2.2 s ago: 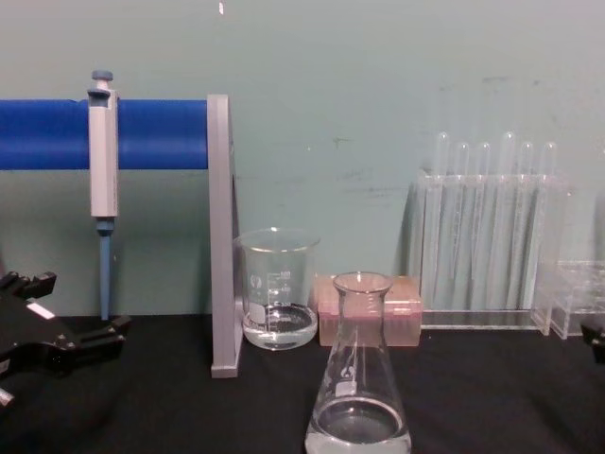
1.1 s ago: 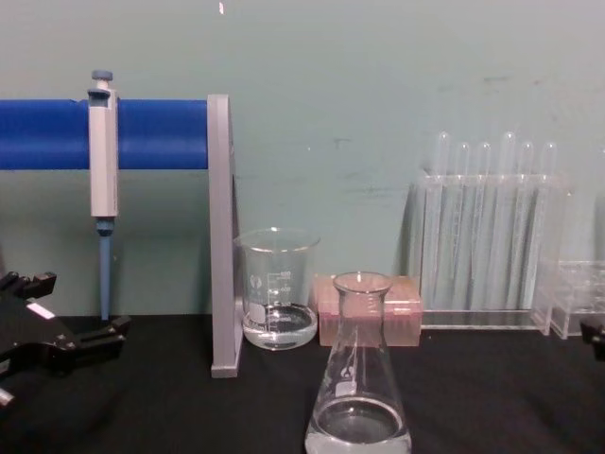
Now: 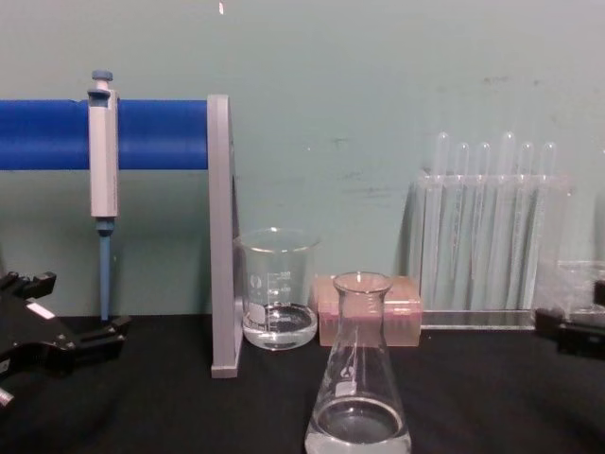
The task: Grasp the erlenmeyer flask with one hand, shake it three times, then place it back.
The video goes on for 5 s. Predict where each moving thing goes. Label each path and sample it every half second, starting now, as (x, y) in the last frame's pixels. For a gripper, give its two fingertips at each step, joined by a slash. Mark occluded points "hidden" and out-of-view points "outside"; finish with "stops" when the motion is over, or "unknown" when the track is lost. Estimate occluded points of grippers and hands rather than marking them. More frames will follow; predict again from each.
glass erlenmeyer flask: (359, 376) (359, 376) (359, 376) (359, 376) (359, 376) (359, 376) (359, 376) (359, 376) (359, 376) (362, 366) (375, 319)
robot's right gripper: (544, 319)/(602, 289) (469, 329)/(521, 293) (399, 331)/(447, 292) (355, 326)/(405, 287) (327, 327)/(378, 287) (310, 331)/(362, 291) (305, 328)/(358, 289) (308, 325)/(356, 290) (320, 316)/(345, 298) (323, 313)/(347, 296) (341, 246)/(366, 233)

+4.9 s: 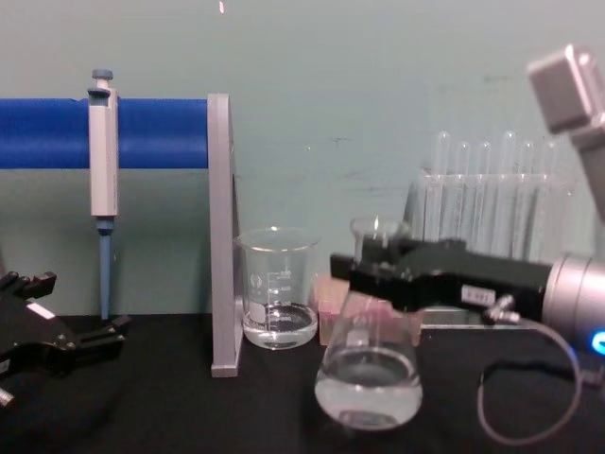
glass erlenmeyer flask: (371, 327) (393, 284) (416, 241) (431, 215) (426, 220) (397, 231) (355, 251) (323, 284) (308, 300) (340, 270) (383, 229)
robot's right gripper: (335, 265)/(360, 251) (362, 193)/(388, 182) (393, 149)/(419, 139) (401, 144)/(428, 134) (401, 148)/(427, 138) (365, 150)/(389, 139) (313, 164)/(331, 146) (277, 189)/(291, 166) (256, 208)/(269, 182) (274, 172)/(293, 153) (341, 146)/(368, 136)

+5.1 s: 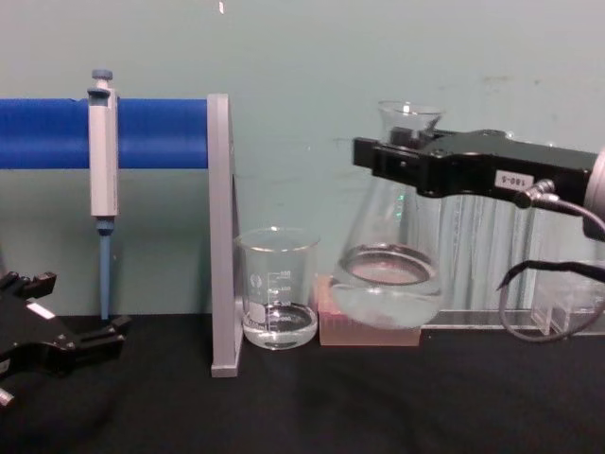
glass erlenmeyer flask: (391, 220) (435, 218) (479, 216) (439, 220) (372, 238) (336, 259) (329, 280) (332, 276) (367, 241) (432, 223) (480, 221)
robot's right gripper: (357, 147)/(385, 137) (435, 147)/(467, 140) (459, 150)/(493, 144) (418, 153)/(450, 145) (344, 163)/(371, 150) (296, 174)/(318, 157) (280, 202)/(297, 179) (282, 196)/(302, 174) (329, 161)/(356, 148) (408, 155)/(440, 145) (465, 156)/(500, 150)

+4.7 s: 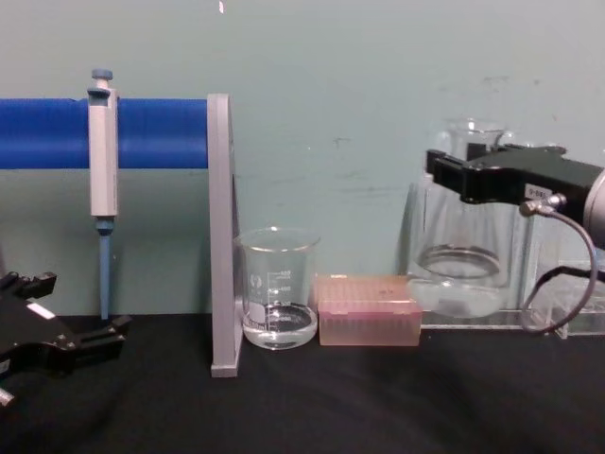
glass erlenmeyer flask: (459, 222) (493, 220) (458, 228) (423, 235) (391, 244) (377, 260) (372, 300) (372, 334) (372, 350) (373, 361) (373, 369)
robot's right gripper: (435, 157)/(469, 149) (473, 156)/(508, 150) (458, 158)/(493, 152) (408, 163)/(439, 155) (355, 173)/(383, 161) (341, 185)/(367, 172) (336, 230)/(362, 216) (333, 268)/(358, 252) (332, 286)/(357, 270) (332, 298)/(357, 282) (333, 307)/(357, 291)

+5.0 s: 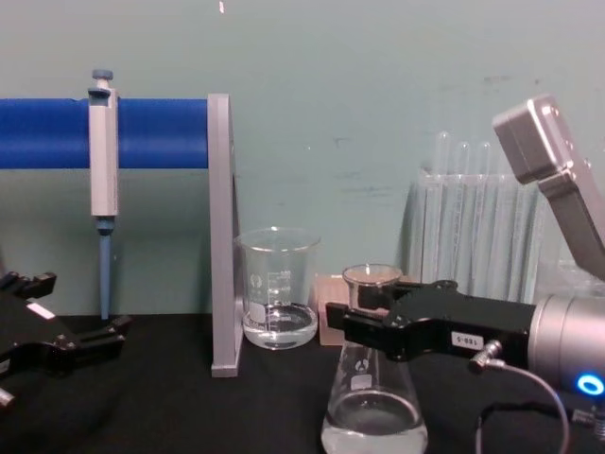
robot's right gripper: (333, 307)/(357, 291) (336, 310)/(360, 294) (324, 316)/(368, 287) (320, 320)/(374, 284) (357, 328)/(409, 290) (408, 332)/(456, 291) (456, 292)/(514, 261) (492, 281)/(561, 263) (492, 315)/(559, 297) stops

